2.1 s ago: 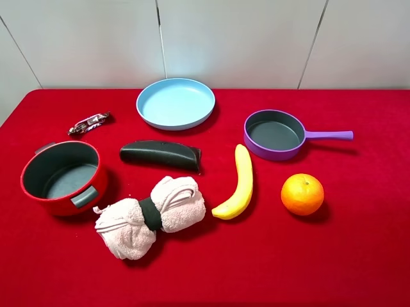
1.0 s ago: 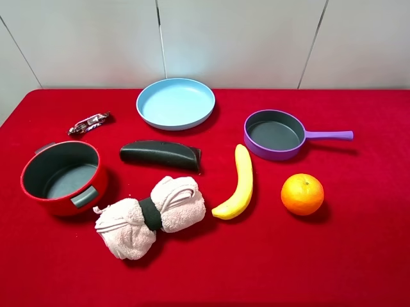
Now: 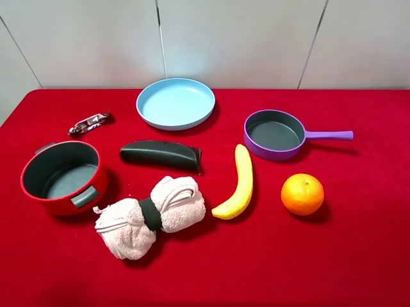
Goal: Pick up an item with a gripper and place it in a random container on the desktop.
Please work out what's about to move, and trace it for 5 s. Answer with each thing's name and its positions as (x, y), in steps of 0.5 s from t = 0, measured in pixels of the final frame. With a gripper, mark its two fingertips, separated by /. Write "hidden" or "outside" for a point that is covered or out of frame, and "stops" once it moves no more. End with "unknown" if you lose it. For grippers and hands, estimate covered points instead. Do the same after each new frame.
black robot gripper: outside (70, 184)/(30, 139) (109, 195)/(74, 148) (142, 213)/(113, 164) (153, 224)/(126, 176) (159, 232)/(135, 188) (160, 237)/(138, 196) (159, 242)/(138, 202) (157, 240)/(139, 206) (154, 236)/(141, 211) (153, 235)/(142, 212)

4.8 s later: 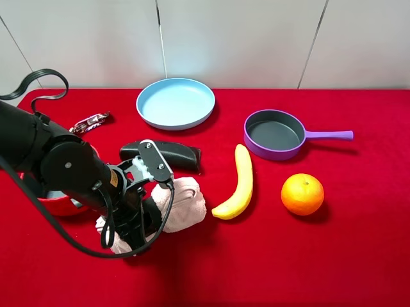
rolled pink towel with black band: (151, 216) (151, 216) (153, 212) (161, 201) (172, 181) (184, 152) (176, 104) (173, 70) (176, 69) (176, 75) (173, 86)
black robot gripper: (153, 235)/(142, 212) (153, 235)/(142, 212) (155, 232)/(143, 209) (161, 224)/(151, 199) (173, 206)/(161, 181) (184, 176)/(173, 151) (177, 128)/(166, 103) (175, 92)/(165, 69) (177, 90)/(167, 68) (176, 96)/(168, 75) (174, 106)/(166, 87)

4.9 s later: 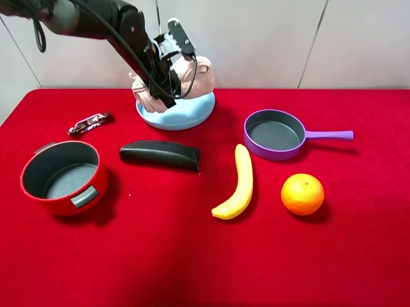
rolled pink towel with black band: (173, 84) (173, 90) (173, 94) (173, 96) (173, 98) stops
black robot gripper: (174, 104)/(166, 85) (174, 110)/(166, 91) (173, 114)/(166, 95) (172, 116)/(165, 97) (173, 116)/(164, 94) (174, 116)/(162, 91) (173, 112)/(160, 85) (172, 100)/(157, 75) (156, 91)/(139, 66) (119, 87)/(99, 57) (75, 95)/(53, 62)

